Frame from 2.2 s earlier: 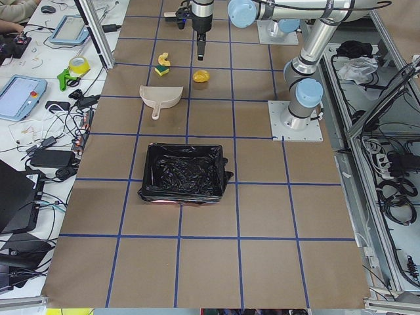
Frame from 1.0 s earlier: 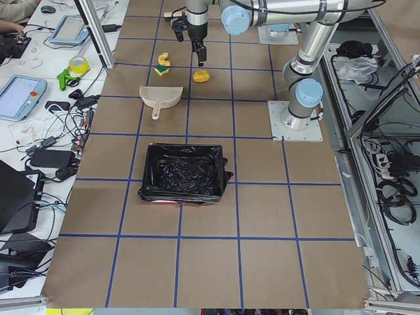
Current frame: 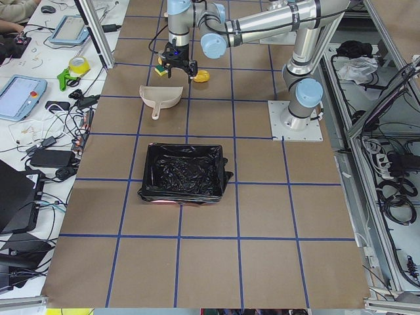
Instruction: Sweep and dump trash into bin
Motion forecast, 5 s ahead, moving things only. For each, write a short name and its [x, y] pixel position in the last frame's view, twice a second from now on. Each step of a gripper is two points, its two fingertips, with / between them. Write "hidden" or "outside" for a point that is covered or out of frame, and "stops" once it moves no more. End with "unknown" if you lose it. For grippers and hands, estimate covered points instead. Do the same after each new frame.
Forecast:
beige hand brush with black bristles: [181, 16] [182, 16] [182, 16] [179, 14] [177, 19] [176, 31] [175, 44] hidden hidden hidden hidden
green and yellow sponge: [161, 70] hidden hidden hidden [161, 70] [161, 70] [161, 70] [161, 71] [161, 73] [161, 79] [163, 86]
curved croissant piece: [163, 60] [163, 60] [163, 60] hidden hidden hidden hidden hidden [163, 66] [162, 76] [162, 82]
robot's left gripper: [189, 83]/[170, 79] [175, 94]/[157, 90] [166, 99]/[148, 96] [161, 105]/[143, 102] [161, 109]/[144, 107] [161, 111]/[145, 109] [154, 110]/[148, 110] [154, 112]/[147, 111] [155, 111]/[148, 110] stops
robot's right gripper: [197, 15]/[194, 7] [198, 15]/[196, 10] [199, 14]/[198, 12] [197, 12]/[197, 9] [194, 21]/[194, 18] [192, 38]/[193, 35] [192, 48]/[193, 45] [193, 52]/[194, 49] [190, 59]/[191, 56] [187, 68]/[188, 65] [185, 78]/[186, 75]

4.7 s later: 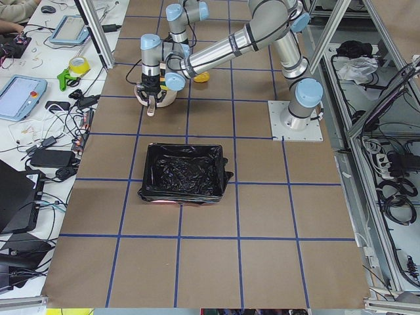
beige dustpan: [156, 96] [156, 96] [156, 96] [156, 96] [156, 96] [166, 96] [177, 96] [189, 96] [193, 96] stops
beige hand brush with black bristles: hidden hidden hidden hidden hidden hidden hidden [221, 47] [220, 57] [216, 65] [208, 73]
green and yellow sponge: [161, 82] [163, 87] [166, 93] [167, 94] [167, 94] [177, 94] [188, 94] [200, 94] [204, 94] stops
curved croissant piece: [162, 80] [162, 84] [163, 87] [163, 88] [163, 88] [173, 88] [185, 89] [197, 89] [202, 89] stops
robot's left gripper: [156, 109]/[149, 108] [156, 109]/[149, 108] [156, 109]/[149, 108] [156, 109]/[149, 108] [156, 109]/[150, 108] [160, 108]/[153, 107] [173, 108]/[167, 107] [189, 109]/[183, 109] [196, 110]/[190, 110] stops
robot's right gripper: [187, 71]/[187, 69] [184, 80]/[185, 77] [184, 83]/[185, 81] [185, 81]/[185, 79] [184, 67]/[185, 64] [194, 45]/[194, 42] [218, 40]/[218, 37] [232, 48]/[233, 45] [238, 57]/[238, 54] [236, 65]/[236, 62] [231, 73]/[232, 70]

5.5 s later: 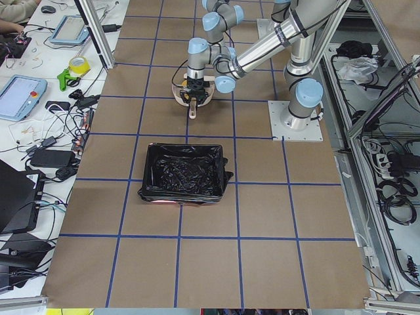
beige dustpan: [194, 96] [193, 96] [191, 95] [189, 91] [186, 83] [183, 76] [187, 99] [191, 122] [196, 145] [195, 163] [190, 174]
beige hand brush with black bristles: [200, 81] [198, 79] [196, 78] [191, 64] [181, 38] [173, 14] [174, 13] [176, 13] stops
green and yellow sponge: [203, 95] [202, 95] [201, 94] [199, 89] [197, 81] [195, 75] [199, 98] [202, 122] [205, 145] [205, 166] [197, 176]
curved croissant piece: [199, 91] [197, 91] [196, 91] [194, 86] [191, 78] [189, 71] [191, 94] [194, 117] [197, 140] [197, 159] [188, 169]
yellow potato-shaped lump: [189, 86] [186, 88] [183, 90] [179, 87] [176, 79] [173, 71] hidden hidden hidden hidden hidden
robot's left gripper: [196, 110]/[190, 110] [195, 111]/[189, 110] [193, 110]/[187, 109] [193, 109]/[187, 109] [191, 98]/[185, 98] [185, 95]/[179, 95] [182, 119]/[175, 118] [187, 144]/[179, 143] [185, 166]/[177, 164] [182, 184]/[174, 181] [172, 193]/[164, 188]
robot's right gripper: [225, 82]/[226, 79] [221, 87]/[222, 84] [221, 84]/[221, 81] [213, 65]/[213, 62] [199, 38]/[199, 35] [190, 17]/[191, 14] [189, 9]/[190, 7] [194, 13]/[195, 11] [194, 13]/[194, 11] [193, 15]/[193, 9] [191, 13]/[191, 5]

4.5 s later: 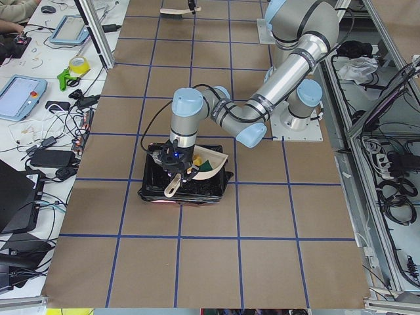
beige dustpan: [195, 164] [190, 174] [184, 178] [177, 179] [171, 178] [166, 173] [161, 168] [157, 163] [157, 155] [161, 138] [164, 115]
green and yellow sponge: [205, 167] [197, 176] [189, 177] [183, 173] [179, 170] hidden hidden hidden [163, 185] stops
curved croissant piece: [197, 160] [188, 170] [185, 169] [185, 163] [185, 160] [184, 163] stops
robot's left gripper: [181, 185]/[173, 182] [171, 193]/[163, 189] [159, 183]/[151, 178] [153, 179]/[146, 174] [147, 178]/[140, 173] [139, 167]/[133, 162] [137, 157]/[131, 152] [132, 143]/[127, 138] [132, 139]/[127, 135] [134, 122]/[128, 118] [140, 106]/[135, 102]
robot's right gripper: [193, 15]/[193, 9] [190, 13]/[191, 4] outside outside outside outside stops

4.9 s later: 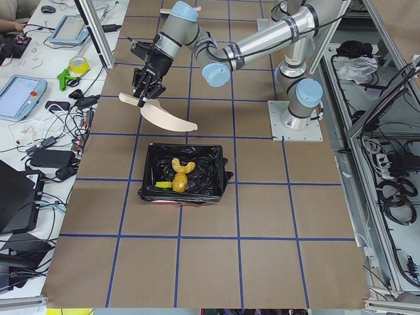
beige dustpan: [163, 117] [171, 103] [171, 95] [166, 94] [160, 96] [161, 98] [161, 98] stops
robot's left gripper: [139, 107]/[133, 103] [151, 103]/[145, 99] [158, 105]/[152, 102] [161, 110]/[154, 109] [161, 112]/[154, 111] [161, 114]/[155, 114] [163, 115]/[157, 115] [162, 115]/[156, 115] [159, 115]/[153, 114] [160, 116]/[153, 115] [161, 118]/[153, 117]

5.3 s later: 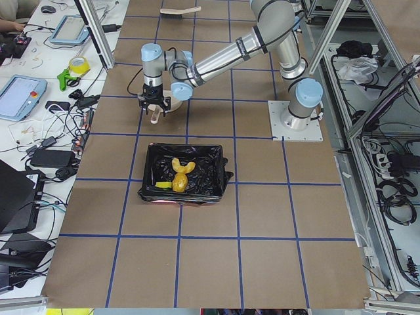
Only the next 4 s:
robot's left gripper: [164, 116]/[148, 114] [162, 103]/[144, 97] [166, 84]/[150, 75] [173, 68]/[163, 55] [185, 60]/[178, 47] [190, 57]/[190, 45] [200, 52]/[202, 40] stops

